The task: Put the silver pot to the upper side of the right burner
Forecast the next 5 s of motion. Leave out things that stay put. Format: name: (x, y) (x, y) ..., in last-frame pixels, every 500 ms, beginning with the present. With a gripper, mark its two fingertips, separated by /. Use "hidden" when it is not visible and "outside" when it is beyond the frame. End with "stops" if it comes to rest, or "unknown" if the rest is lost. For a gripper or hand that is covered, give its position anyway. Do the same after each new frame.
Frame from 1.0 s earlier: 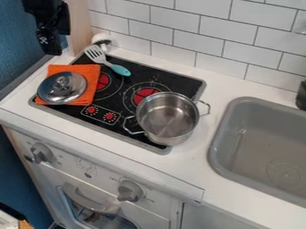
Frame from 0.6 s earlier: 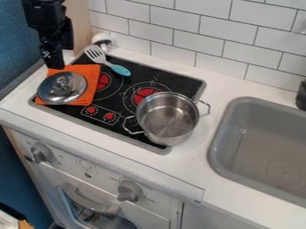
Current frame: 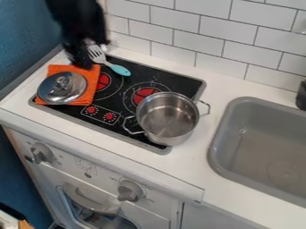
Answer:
silver pot: (167, 118) (167, 118) (167, 118) (167, 118) (170, 116) (170, 101) (167, 87) (165, 75) (163, 69) stops
black robot gripper: (87, 68)/(103, 46) (122, 114)/(151, 88) (135, 140)/(161, 116) (148, 149)/(164, 133) (154, 145)/(161, 135) (153, 128)/(158, 119) (153, 111)/(157, 104) (154, 98)/(157, 90) (154, 90)/(157, 82) (152, 94)/(157, 82) (148, 99)/(159, 79)

